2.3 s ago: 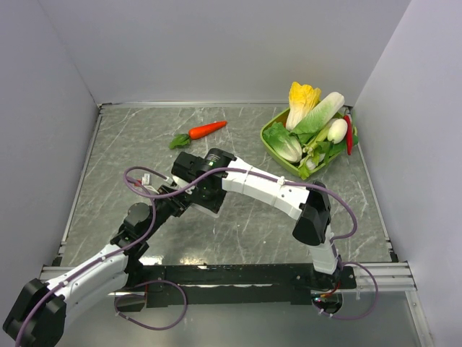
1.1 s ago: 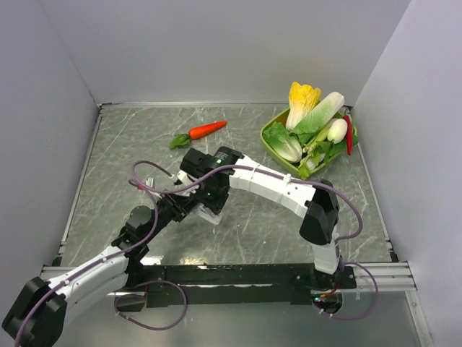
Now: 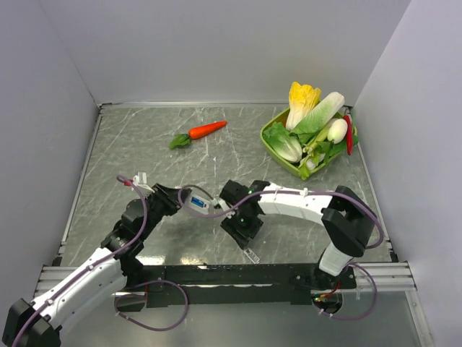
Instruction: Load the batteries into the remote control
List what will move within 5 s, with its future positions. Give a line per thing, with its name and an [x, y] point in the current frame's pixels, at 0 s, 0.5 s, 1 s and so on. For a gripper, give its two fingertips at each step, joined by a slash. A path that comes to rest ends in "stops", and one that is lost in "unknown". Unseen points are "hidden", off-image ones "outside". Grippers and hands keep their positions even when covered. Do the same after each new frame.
white remote control: [194, 202] [191, 204] [190, 203] [191, 204] [196, 208] [203, 210] [208, 207] [211, 207] stops
robot's left gripper: [186, 191]/[189, 189] [183, 193]/[186, 191] [182, 194]/[185, 191] [182, 194]/[185, 191] [190, 198]/[192, 196] [200, 197]/[201, 195] [206, 194]/[208, 192] stops
robot's right gripper: [242, 247]/[251, 237] [248, 260]/[259, 249] [252, 266]/[260, 258] [254, 263]/[258, 259] [238, 244]/[242, 238] [229, 225]/[232, 219] [223, 219]/[226, 213] [221, 210]/[224, 204] [223, 212]/[226, 206] stops

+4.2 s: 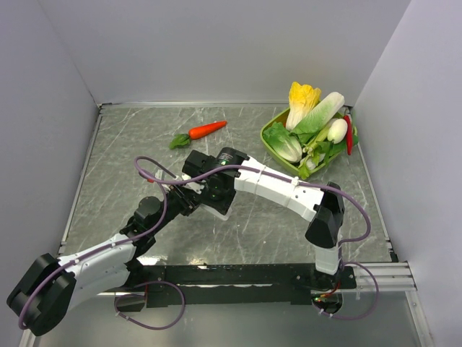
robot's right gripper: [224, 212]/[227, 206] [225, 212]/[228, 206] [225, 212]/[228, 206] [226, 213]/[228, 207] [226, 212]/[229, 207] [226, 212]/[229, 206] [226, 212]/[230, 206] [224, 209]/[229, 201] [222, 208]/[226, 201] [220, 206]/[224, 200] [216, 205]/[222, 196]

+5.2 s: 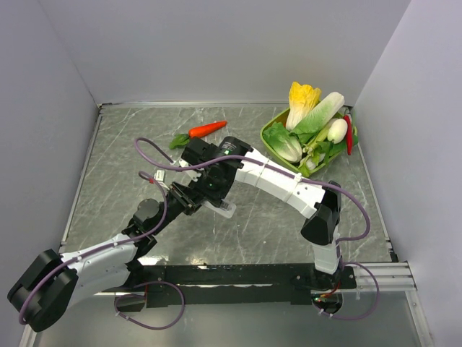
robot's right gripper: [216, 205]/[222, 195] [212, 204]/[220, 190] [227, 205]/[235, 195] [237, 208]/[240, 195] [232, 210]/[229, 196] [231, 213]/[226, 202] [231, 216]/[226, 205] [230, 214]/[225, 205] [228, 212]/[224, 203] [224, 204]/[226, 184] [217, 217]/[224, 196]

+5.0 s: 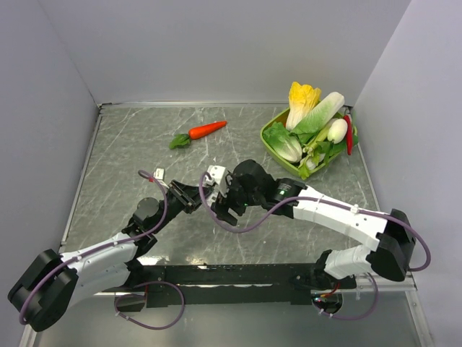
white remote control: [216, 203] [214, 207] [212, 212] [210, 215] [207, 215] [205, 217] [207, 217] [209, 217] [207, 217] [206, 218] [204, 220]
small white battery cover: hidden hidden [215, 214] [214, 216] [211, 217] [209, 220] [212, 220] [215, 220] [215, 220] [221, 221] [232, 223]
robot's left gripper: [211, 190]/[212, 188] [210, 193]/[213, 191] [206, 203]/[211, 200] [210, 204]/[216, 202] [199, 204]/[205, 203] [205, 208]/[211, 207] [204, 204]/[209, 202] [207, 203]/[211, 201] [205, 204]/[210, 202] [201, 206]/[206, 204] [199, 207]/[204, 204]
robot's right gripper: [217, 218]/[224, 196] [216, 218]/[226, 200] [227, 220]/[241, 211] [227, 220]/[242, 213] [226, 223]/[240, 215] [224, 222]/[238, 215] [212, 221]/[220, 216] [208, 212]/[213, 209] [210, 212]/[212, 210] [218, 211]/[218, 211] [230, 216]/[230, 216]

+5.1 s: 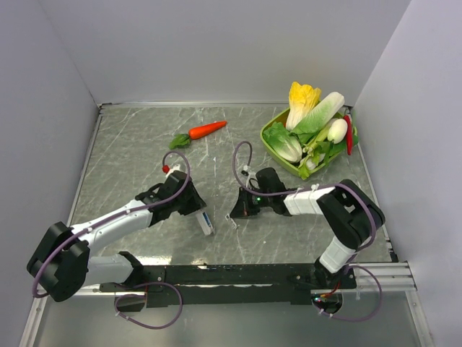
white remote control: [204, 220] [200, 221] [197, 221] [195, 218] [195, 217] [196, 217] [198, 211] [200, 207] [200, 204] stops
small white battery cover: [232, 221] [232, 224] [232, 226] [231, 225] [230, 225] [228, 225] [222, 210] [208, 201] [204, 200] [203, 200] hidden
robot's left gripper: [199, 206]/[204, 204] [197, 207]/[202, 205] [191, 208]/[194, 205] [188, 205]/[190, 203] [188, 204]/[191, 201] [190, 205]/[192, 202] [192, 196]/[194, 193] [194, 195]/[195, 192] [195, 190]/[196, 187] stops
robot's right gripper: [231, 215]/[231, 215] [237, 211]/[246, 209] [237, 225]/[247, 218] [234, 230]/[244, 221] [233, 229]/[239, 222] [234, 231]/[237, 226] [228, 215]/[232, 210] [213, 205]/[217, 201] [209, 209]/[212, 204] [209, 204]/[213, 199] [206, 204]/[210, 199]

